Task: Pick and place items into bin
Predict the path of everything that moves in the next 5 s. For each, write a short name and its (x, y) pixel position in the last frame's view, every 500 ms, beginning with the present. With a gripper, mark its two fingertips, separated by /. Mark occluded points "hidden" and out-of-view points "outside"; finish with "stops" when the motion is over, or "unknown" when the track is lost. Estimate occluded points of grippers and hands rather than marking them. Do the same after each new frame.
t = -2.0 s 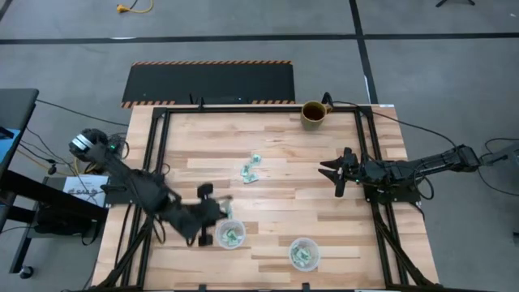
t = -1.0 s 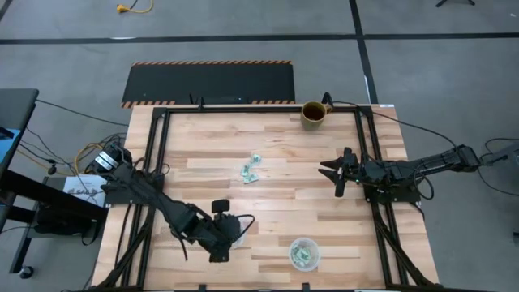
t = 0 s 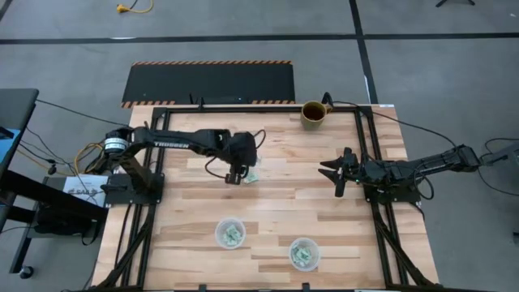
green and white wrapped candy: (246, 170) (246, 170) (246, 170) (248, 170) hidden (239, 187) (235, 213) (233, 234) stops
robot's left gripper: (250, 161)/(248, 168) (246, 166)/(244, 173) (247, 168)/(245, 174) (248, 169)/(247, 175) (242, 165)/(242, 166) (244, 173)/(244, 173) (237, 222)/(237, 222) (232, 231)/(233, 234) (243, 216)/(245, 225) (251, 169)/(254, 176) (248, 171)/(250, 177)

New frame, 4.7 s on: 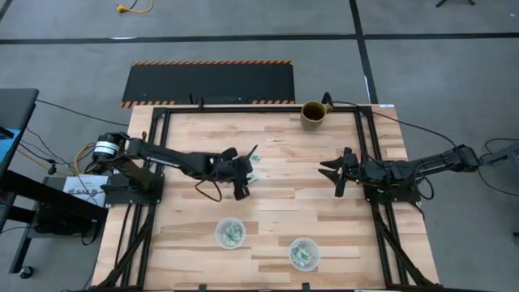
green and white wrapped candy: (251, 178) (252, 178) (254, 178) hidden hidden hidden (237, 234) (238, 235) hidden hidden (234, 234)
robot's left gripper: (250, 171)/(252, 178) (248, 172)/(250, 178) (251, 178)/(252, 184) (256, 180)/(256, 181) (259, 176)/(259, 176) (233, 210)/(233, 210) (223, 241)/(223, 241) (226, 236)/(226, 237) (227, 231)/(227, 237) (242, 203)/(244, 210) (259, 165)/(261, 171)

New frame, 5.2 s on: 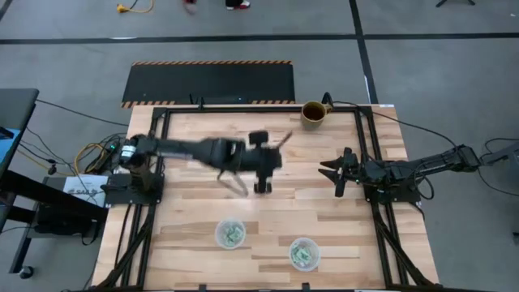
robot's left gripper: (276, 159)/(276, 165) (270, 143)/(271, 148) (264, 147)/(265, 153) (261, 149)/(263, 157) (256, 157)/(258, 165) (255, 159)/(256, 166) (256, 162)/(256, 162) (263, 157)/(263, 157) (272, 150)/(272, 150) (269, 173)/(269, 173) (246, 211)/(246, 211)

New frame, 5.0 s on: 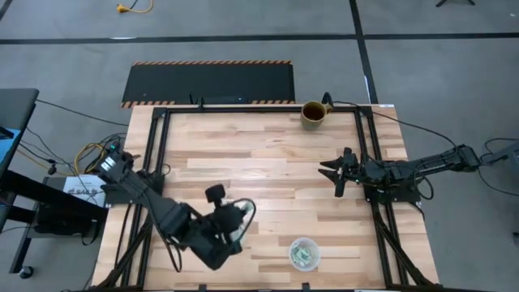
green and white wrapped candy: (246, 211) (239, 219) (232, 228) (232, 231) stops
robot's left gripper: (246, 211)/(246, 211) (232, 232)/(232, 232) (228, 234)/(228, 234) (230, 235)/(230, 235) (231, 231)/(231, 238) (224, 211)/(223, 220) (193, 191)/(189, 202) (199, 187)/(195, 196) (198, 162)/(197, 169) (201, 154)/(202, 161) (204, 156)/(205, 162)

